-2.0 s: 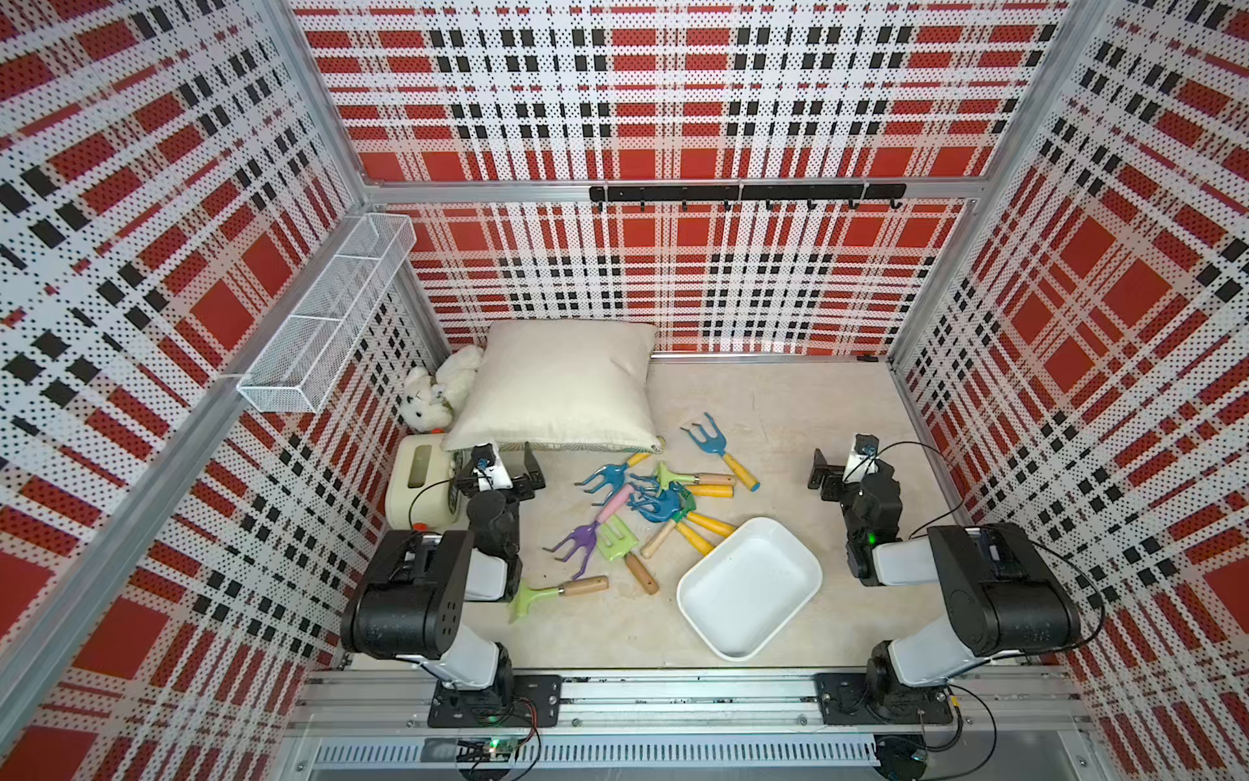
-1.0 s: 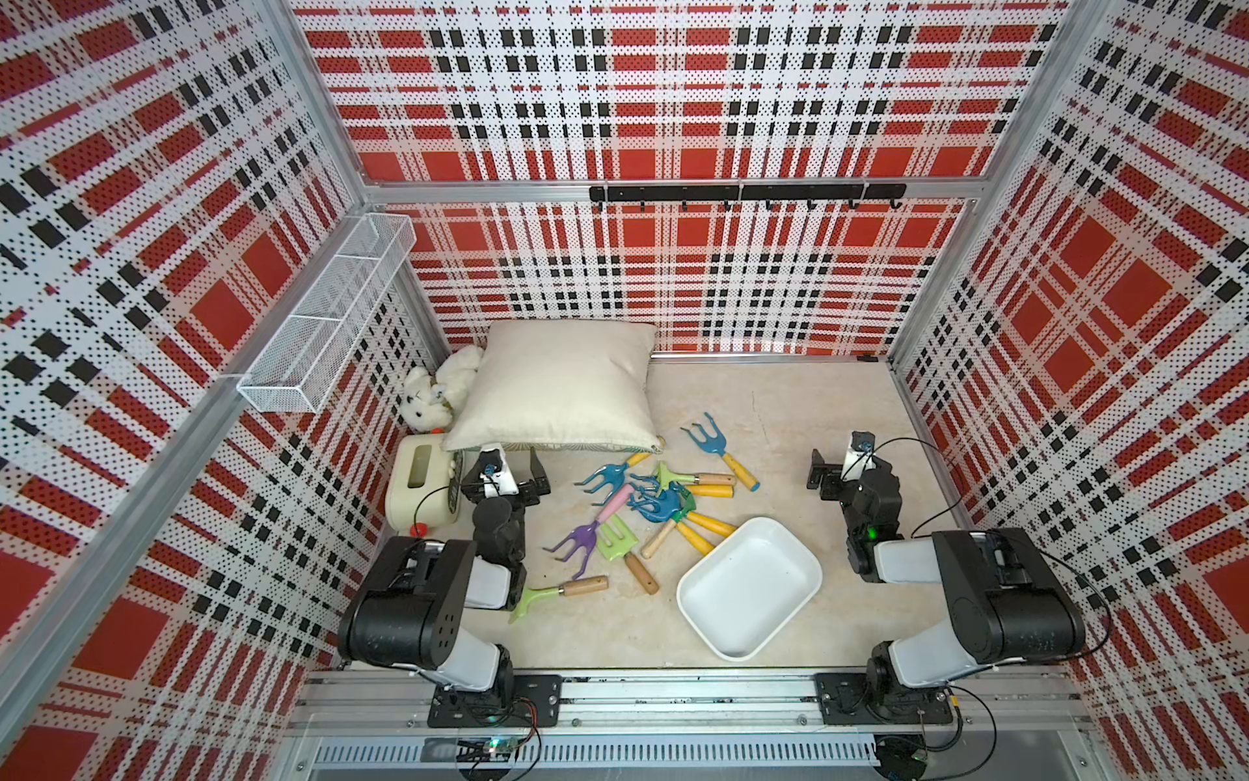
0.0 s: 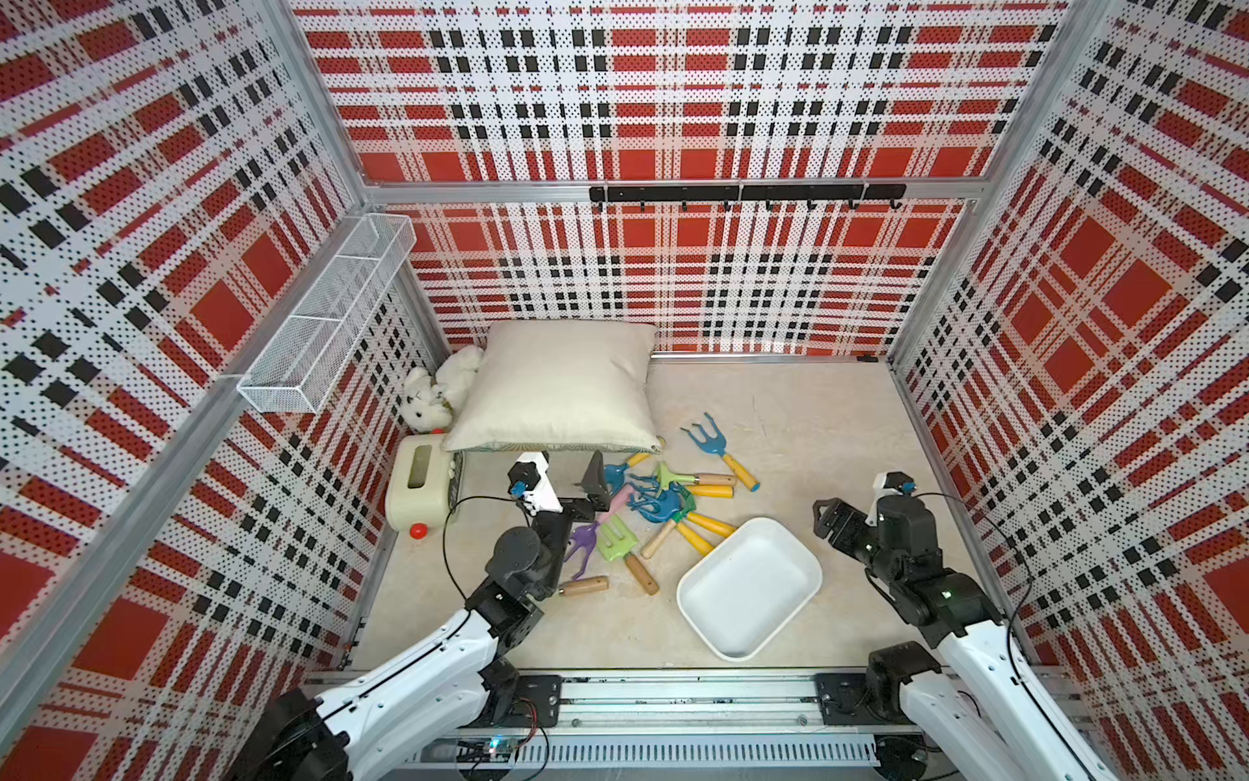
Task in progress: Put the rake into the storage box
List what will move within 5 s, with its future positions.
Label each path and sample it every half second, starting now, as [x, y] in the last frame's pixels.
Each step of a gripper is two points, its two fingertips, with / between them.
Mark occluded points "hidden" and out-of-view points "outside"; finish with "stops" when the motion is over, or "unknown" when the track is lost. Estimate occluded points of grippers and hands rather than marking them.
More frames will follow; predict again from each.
white storage box: [749, 588] [745, 589] [739, 591] [756, 560] [778, 534] [783, 529] [785, 531] [803, 547] [814, 553] stops
robot's left gripper: [545, 453]/[598, 452] [528, 462]/[572, 454] [525, 469]/[566, 457] stops
robot's right gripper: [814, 505]/[851, 525] [773, 570]/[817, 589] [778, 580]/[808, 595] [815, 558]/[822, 563] [831, 517]/[862, 529] [780, 491]/[829, 506] [723, 492]/[772, 497] [753, 541]/[801, 546] [758, 525]/[801, 532] [769, 524]/[782, 524] [735, 508]/[778, 504]

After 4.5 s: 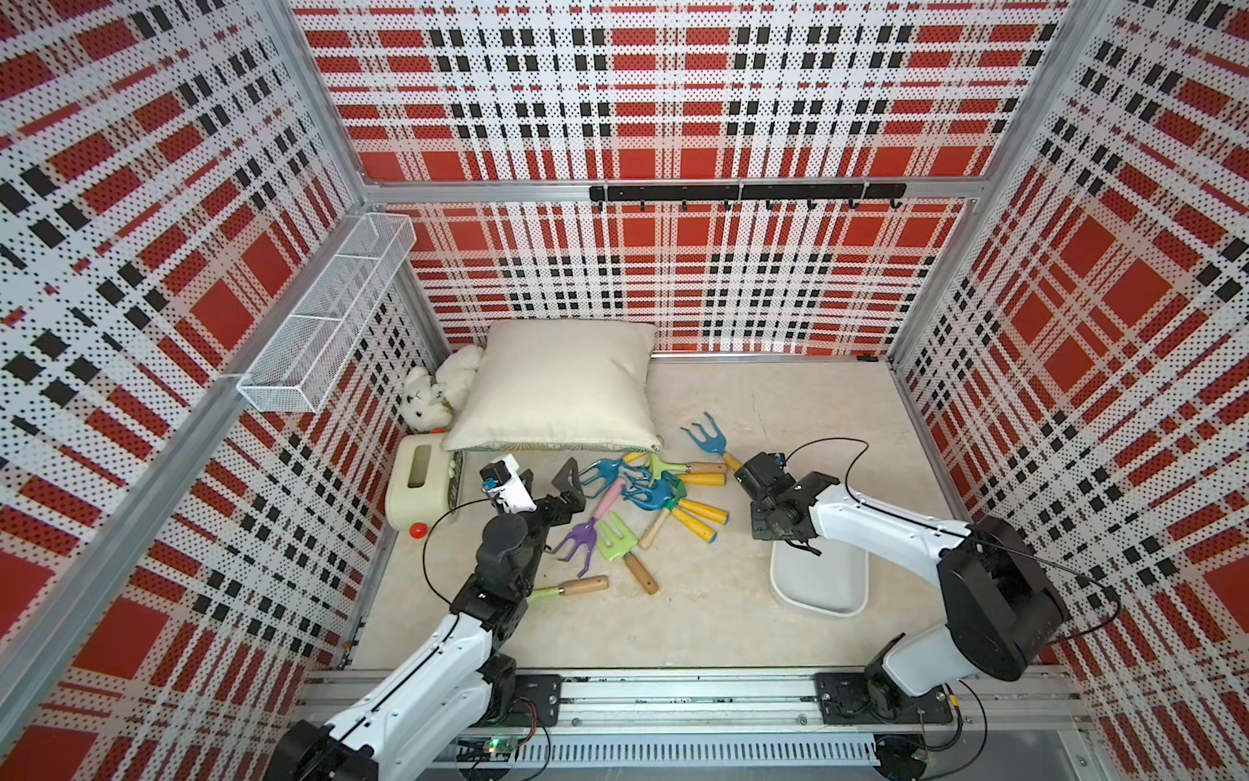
dark green rake with wooden handle: [663, 514] [663, 514] [663, 514] [668, 506] [672, 499] [727, 483] [802, 533] stops
robot's right gripper: [769, 523]/[782, 523] [729, 508]/[772, 504] [666, 513]/[694, 514] [651, 521]/[673, 524] [663, 516]/[672, 518] [713, 483]/[723, 485] [816, 543]/[827, 547] [786, 543]/[812, 549] [795, 530]/[822, 538] [787, 519]/[811, 525] [699, 521]/[734, 515]

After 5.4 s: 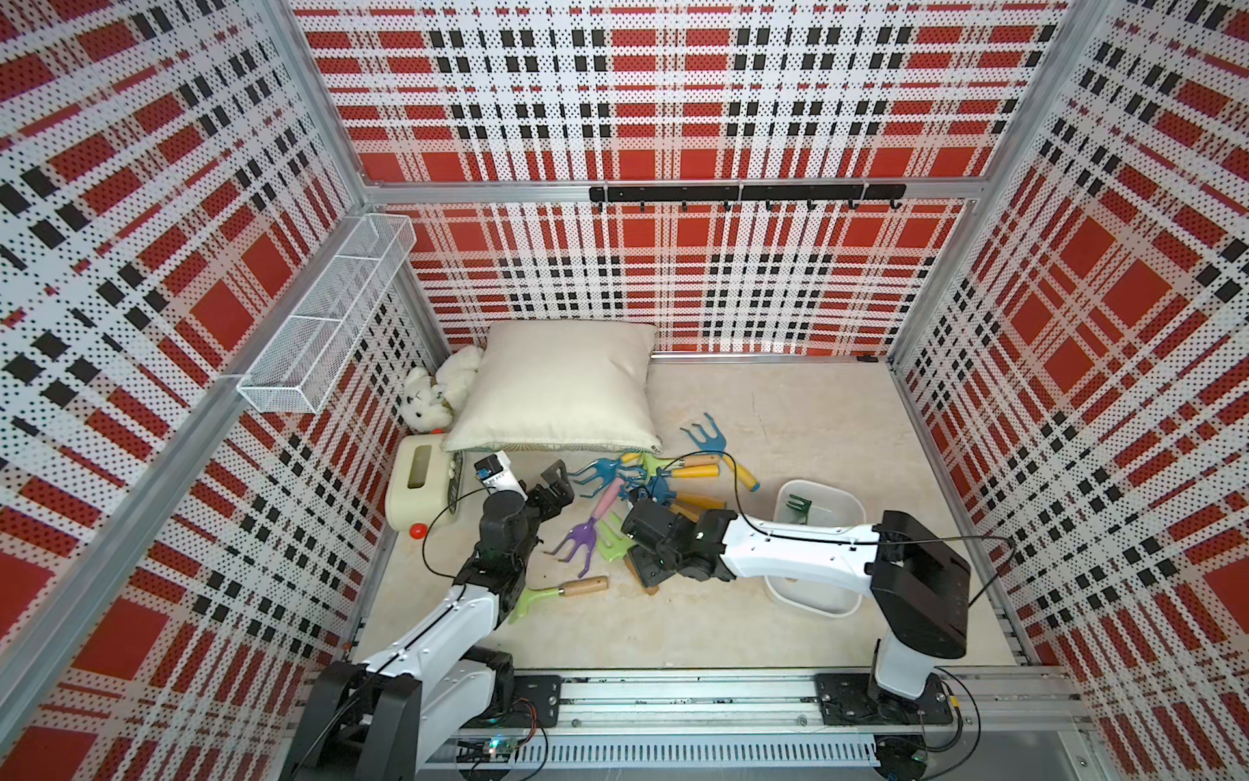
light green fork with wooden handle: [628, 555] [626, 555] [658, 558] [737, 500] [820, 531] [822, 535] [822, 555] stops
robot's left gripper: [522, 483]/[561, 463] [521, 481]/[560, 462] [519, 477]/[558, 458] [512, 475]/[551, 456] [511, 477]/[549, 457] [508, 478]/[546, 456] [517, 491]/[550, 459] [546, 553]/[570, 509] [566, 599]/[587, 553] [558, 616]/[577, 575] [539, 612]/[556, 584]
robot's right gripper: [637, 560]/[666, 544] [630, 571]/[649, 560] [662, 573]/[674, 567] [721, 525]/[736, 524] [818, 534]/[832, 540] [812, 535]/[836, 548] [796, 508]/[842, 529] stops

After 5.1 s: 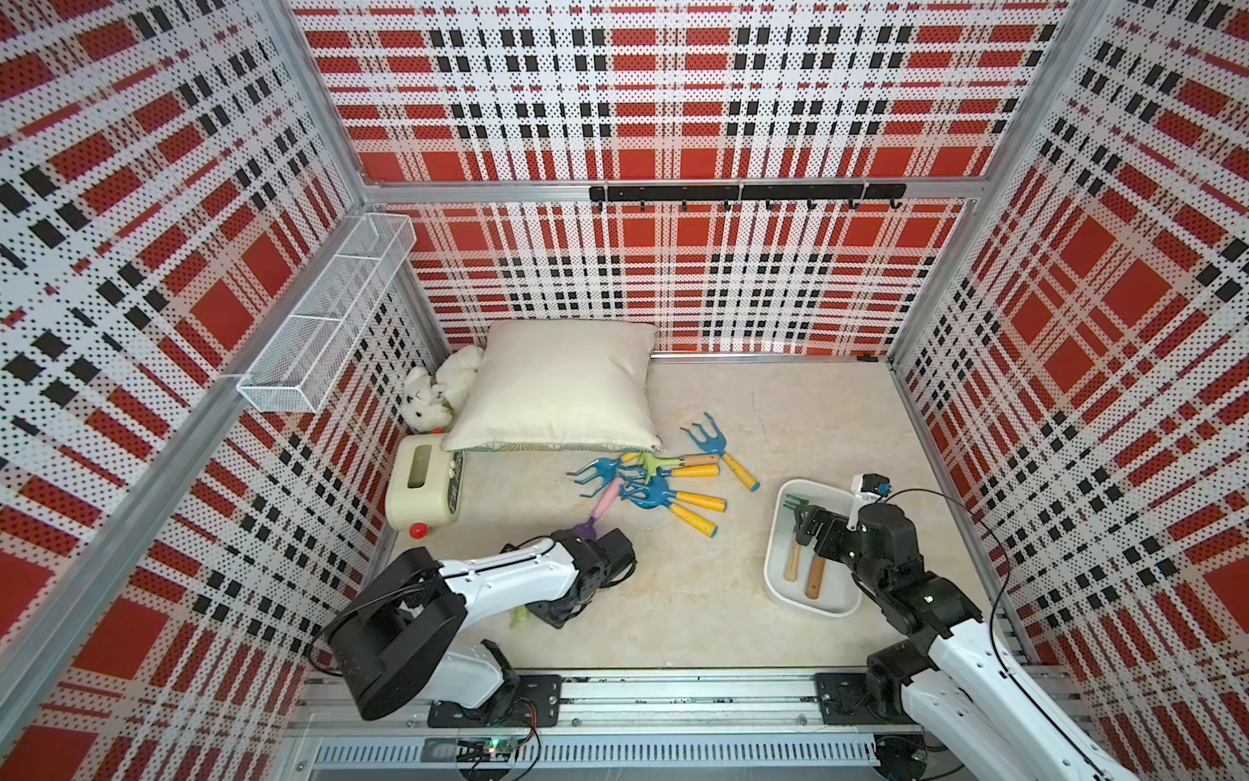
light green rake with wooden handle: [558, 592] [566, 590] [612, 521] [732, 496] [822, 506] [835, 543] [835, 564] stops
robot's left gripper: [540, 609]/[556, 584] [554, 590]/[557, 585] [588, 523]/[592, 517] [723, 459]/[731, 457] [833, 511]/[841, 513] [830, 524]/[846, 528] [800, 515]/[839, 524] [669, 501]/[709, 500] [580, 508]/[615, 494] [558, 512]/[590, 496] [553, 525]/[584, 508]
robot's right gripper: [798, 509]/[843, 523] [797, 509]/[842, 523] [804, 506]/[849, 522] [849, 488]/[897, 516] [879, 494]/[926, 530] [889, 497]/[935, 536] [878, 497]/[925, 532] [787, 497]/[822, 504] [709, 515]/[737, 507] [669, 516]/[692, 503] [666, 528]/[682, 517]

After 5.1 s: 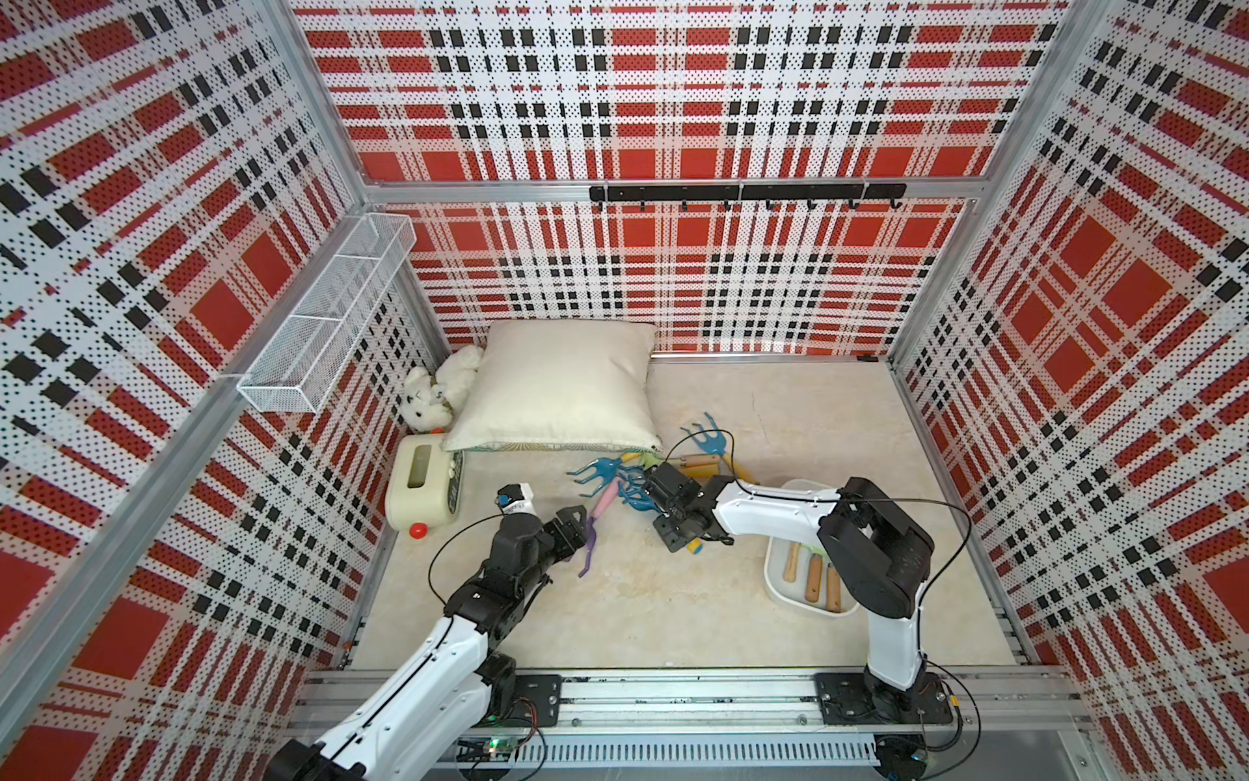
blue rake with yellow handle: [669, 474] [683, 506] [660, 521] [667, 496] [671, 493] [675, 489] [679, 486] [699, 461] [744, 480] [805, 527] [809, 550]
blue fork with yellow handle: [665, 515] [675, 553] [663, 541] [693, 515] [694, 516] [695, 517] [697, 517] [692, 524] stops
blue fork with yellow handle: [677, 496] [683, 527] [683, 525] [703, 510] [711, 510] [719, 510] [728, 510] [725, 517] stops
light green rake with wooden handle: [679, 463] [695, 488] [681, 494] [669, 478] stops
robot's left gripper: [553, 526]/[583, 509] [553, 525]/[582, 508] [552, 524]/[581, 506] [542, 520]/[570, 502] [548, 528]/[576, 509] [577, 530]/[606, 515] [598, 521]/[627, 518] [624, 511]/[660, 533] [611, 503]/[649, 504] [573, 519]/[612, 506] [569, 518]/[612, 504]
robot's right gripper: [667, 533]/[680, 524] [682, 567]/[692, 560] [659, 557]/[667, 556] [670, 521]/[674, 523] [718, 512]/[726, 513] [691, 531]/[694, 535] [687, 508]/[686, 513] [680, 486]/[680, 491] [764, 502]/[773, 507] [811, 543]/[824, 550] [790, 541]/[839, 564]

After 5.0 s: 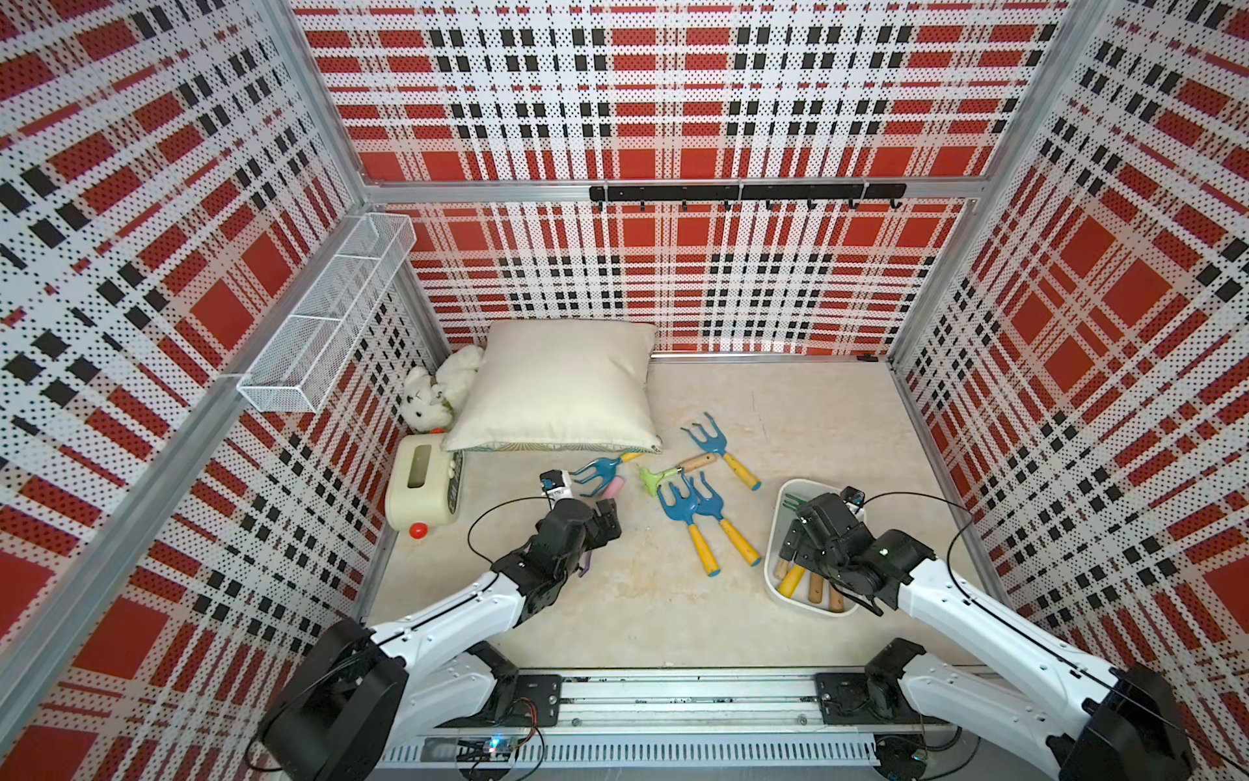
purple rake with pink handle: [589, 525] [589, 525] [592, 535] [597, 549] [609, 566] [613, 568] [620, 571] [631, 574] [687, 556] [796, 513] [818, 542]
robot's left gripper: [570, 517]/[613, 503] [580, 505]/[616, 498] [601, 482]/[640, 481] [622, 516]/[658, 522] [629, 555]/[665, 559] [539, 514]/[576, 492] [526, 524]/[561, 497] [525, 524]/[560, 497] [525, 521]/[564, 492] [561, 526]/[603, 505] [631, 544]/[676, 531]
robot's right gripper: [790, 540]/[839, 563] [774, 526]/[821, 539] [762, 531]/[806, 539] [762, 532]/[805, 538] [740, 545]/[777, 545] [650, 555]/[680, 531] [625, 582]/[649, 552] [640, 592]/[647, 582] [674, 582]/[685, 572] [787, 543]/[801, 546] [785, 550]/[821, 564]

